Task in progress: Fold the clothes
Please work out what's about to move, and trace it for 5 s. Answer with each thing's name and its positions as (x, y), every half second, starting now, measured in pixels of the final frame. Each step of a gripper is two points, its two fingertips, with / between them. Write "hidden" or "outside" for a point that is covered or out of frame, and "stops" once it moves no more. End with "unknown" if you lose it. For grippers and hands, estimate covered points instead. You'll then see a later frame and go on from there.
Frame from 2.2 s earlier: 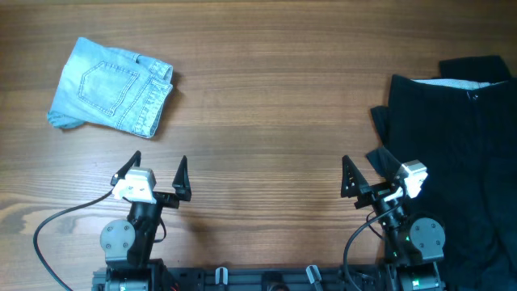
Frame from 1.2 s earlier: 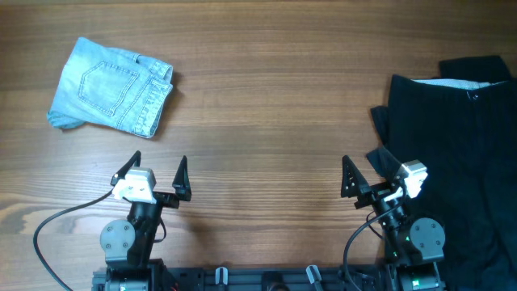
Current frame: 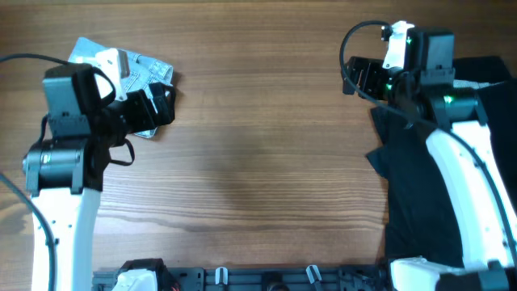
black shorts: (455, 178) (455, 178) (455, 178) (450, 173) (405, 147) (300, 148) (279, 150) (260, 139) (237, 125) (233, 117) (241, 113)
folded light blue denim shorts: (112, 88) (112, 88) (112, 88) (112, 88) (112, 88) (112, 88) (112, 88) (102, 88) (88, 87) (83, 87) (83, 87)
robot's left gripper: (131, 100)/(173, 92) (131, 94)/(174, 87) (132, 94)/(174, 87) (132, 95)/(174, 87) (125, 95)/(168, 86) (93, 88)/(139, 75) (230, 91)/(230, 91) (214, 82)/(214, 82) (161, 75)/(161, 75) (125, 60)/(136, 55) (105, 143)/(134, 127)
robot's right gripper: (346, 68)/(387, 73) (389, 98)/(412, 111) (390, 94)/(411, 101) (426, 68)/(430, 69) (376, 43)/(377, 43) (223, 92)/(262, 75) (328, 59)/(364, 67) (321, 75)/(354, 83) (320, 110)/(335, 113) (334, 122)/(334, 122) (358, 108)/(370, 112)

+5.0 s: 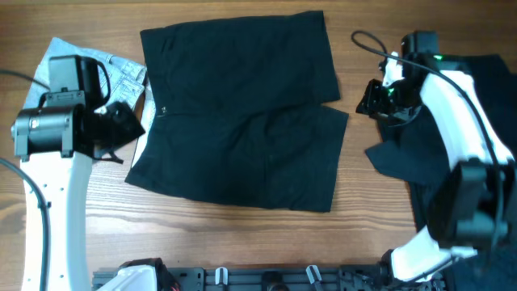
black shorts: (241, 113) (241, 113) (242, 113) (242, 113) (248, 105) (252, 101) (252, 103) (248, 103) (252, 107) (260, 110) (262, 105)
robot's left gripper: (105, 143)/(134, 127) (130, 189)/(150, 173) (139, 187)/(147, 181) (143, 185)/(143, 185) (144, 186)/(144, 186) (140, 163)/(140, 163) (136, 135)/(136, 135) (136, 102)/(136, 102) (141, 159)/(141, 159) (162, 170)/(162, 170) (158, 130)/(158, 130)
robot's right gripper: (358, 108)/(370, 112) (335, 110)/(350, 115) (330, 139)/(348, 146) (316, 198)/(333, 206) (330, 204)/(331, 204) (380, 135)/(380, 135) (358, 54)/(359, 55) (324, 44)/(326, 45) (381, 88)/(381, 89) (375, 82)/(376, 82) (330, 40)/(331, 40)

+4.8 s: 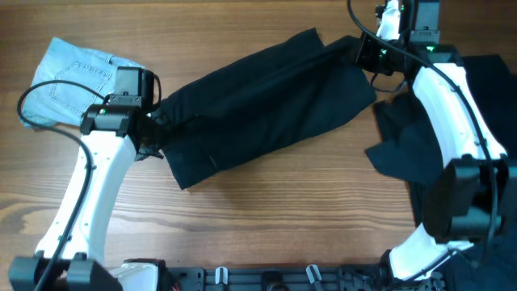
black shorts: (263, 107) (261, 103) (259, 102) (263, 109) (256, 123) (236, 135) (237, 131) (235, 131) (236, 134) (242, 136) (251, 139)
robot's left gripper: (160, 138)/(160, 138) (141, 135)/(165, 120) (177, 162)/(185, 158) (151, 172)/(157, 169) (181, 185)/(182, 185) (144, 173)/(145, 173) (136, 175)/(149, 167) (135, 150)/(145, 144) (165, 136)/(170, 134) (162, 135)/(169, 133) (153, 147)/(170, 142)
robot's right gripper: (349, 46)/(350, 47) (319, 41)/(339, 49) (342, 100)/(359, 108) (367, 132)/(384, 141) (370, 101)/(392, 110) (312, 88)/(327, 90) (337, 73)/(353, 79) (329, 166)/(333, 168) (349, 172)/(355, 175) (329, 178)/(338, 186) (353, 181)/(353, 182)

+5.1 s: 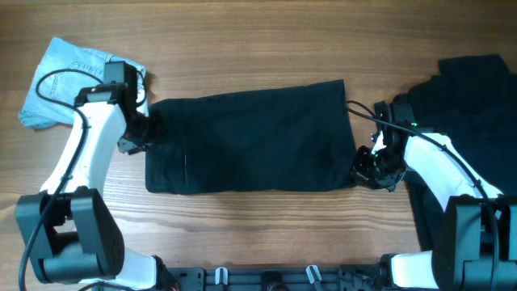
black shorts: (252, 139) (256, 140) (254, 139) (262, 145) (273, 145) (282, 143) (243, 127) (218, 122) (228, 129) stops
robot's left gripper: (148, 146)/(166, 140) (157, 124)/(157, 124) (143, 128)/(153, 121) (155, 135)/(167, 129) (159, 138)/(167, 134) (165, 140)/(194, 129) (160, 133)/(160, 133) (241, 111)/(247, 110) (186, 100)/(186, 100) (182, 150)/(188, 147) (152, 165)/(187, 142)
robot's right gripper: (355, 180)/(355, 180) (362, 183)/(362, 183) (360, 157)/(374, 164) (366, 173)/(366, 173) (335, 109)/(342, 112) (342, 112)/(345, 115) (351, 114)/(356, 117) (354, 106)/(364, 112) (284, 105)/(288, 105) (294, 121)/(296, 123) (294, 114)/(313, 121)

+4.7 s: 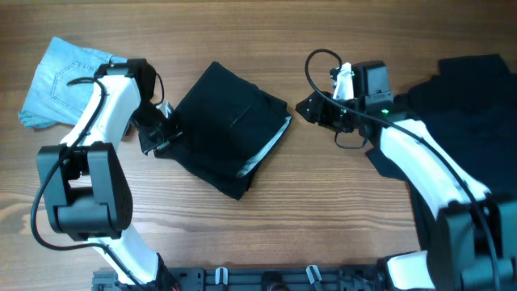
black shorts: (228, 129) (228, 129) (229, 124) (230, 118) (159, 89) (98, 45) (89, 44) (90, 70) (93, 68) (95, 67) (95, 72)
robot's left gripper: (180, 156)/(191, 150) (187, 183)/(210, 157) (204, 153)/(212, 138) (213, 144)/(219, 129) (176, 108)/(176, 107) (69, 14)/(69, 13) (73, 53)/(73, 49) (45, 96)/(45, 64) (76, 119)/(76, 119) (81, 102)/(81, 102) (86, 118)/(86, 118)
robot's right gripper: (297, 106)/(311, 111) (293, 115)/(313, 122) (267, 112)/(268, 112) (255, 133)/(255, 133) (263, 106)/(268, 106) (271, 113)/(276, 113) (274, 119)/(280, 119) (273, 119)/(281, 119) (278, 119)/(287, 120) (279, 121)/(288, 122) (282, 122)/(291, 123)

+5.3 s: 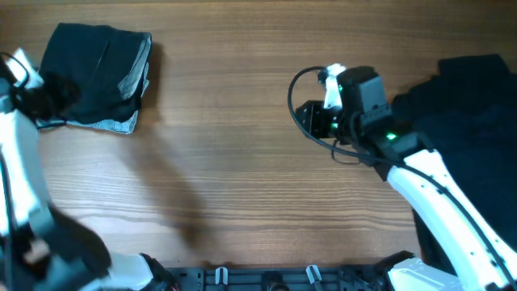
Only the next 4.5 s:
robot's left gripper: (74, 89)/(80, 82) (92, 122)/(145, 118) (92, 123)/(145, 118) (92, 123)/(145, 119) (93, 123)/(145, 119) (93, 123)/(145, 119) (93, 109)/(148, 109) (129, 148)/(175, 154) (144, 152)/(185, 158) (144, 152)/(185, 158)
robot's right gripper: (299, 109)/(310, 109) (360, 127)/(413, 114) (385, 113)/(437, 118) (403, 140)/(427, 156) (411, 139)/(425, 150) (371, 145)/(406, 151) stops

